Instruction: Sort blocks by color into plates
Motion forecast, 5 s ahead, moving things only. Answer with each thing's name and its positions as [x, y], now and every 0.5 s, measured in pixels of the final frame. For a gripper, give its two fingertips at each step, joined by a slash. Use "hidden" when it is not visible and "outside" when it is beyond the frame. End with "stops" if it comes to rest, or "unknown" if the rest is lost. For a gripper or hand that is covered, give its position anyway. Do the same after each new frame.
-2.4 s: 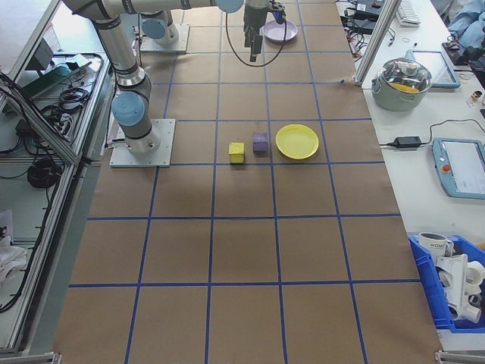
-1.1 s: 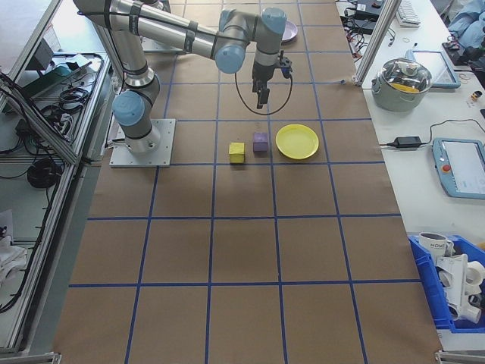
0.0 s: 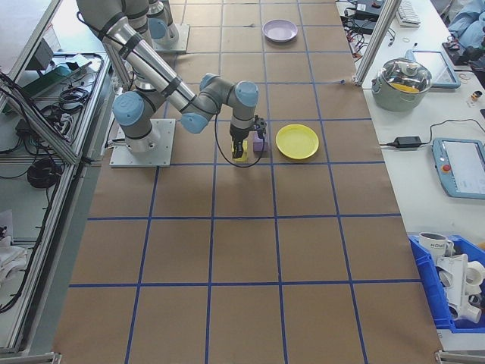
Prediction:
yellow block: [239, 151] [268, 141] [296, 132] [295, 134] stops
purple block: [260, 142] [260, 142] [260, 142] [260, 142] [260, 142] [260, 142] [260, 138] [258, 114] [257, 96] [256, 83] [255, 70]
left gripper: [237, 157]/[239, 149] [267, 147]/[270, 140] [294, 137]/[299, 131] [286, 141]/[288, 133] [277, 145]/[276, 136] [269, 148]/[266, 139] [262, 144]/[261, 136] [259, 119]/[260, 112] [257, 99]/[259, 93] [256, 84]/[257, 79] [256, 69]/[256, 65]

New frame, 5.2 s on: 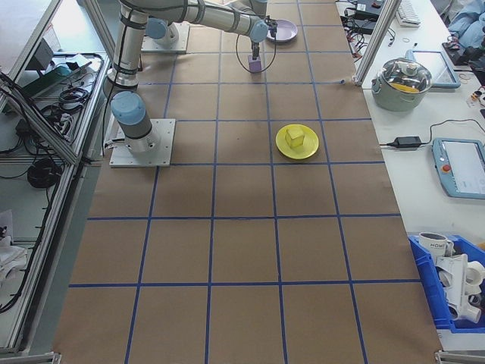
purple block: [255, 64] [256, 63] [258, 62] [258, 62] [258, 62] [258, 62] [258, 62] [262, 57] [272, 45] [282, 33] [284, 30]
left gripper: [255, 63]/[255, 58] [262, 64]/[263, 59] [267, 66]/[268, 61] [265, 69]/[266, 64] [259, 66]/[261, 61] [254, 63]/[255, 57] [254, 61]/[255, 56] [256, 62]/[257, 56] stops
right gripper: outside outside outside outside outside [263, 63]/[264, 57] [262, 63]/[263, 57] [265, 58]/[266, 52] [274, 46]/[275, 40] [283, 34]/[284, 29] outside

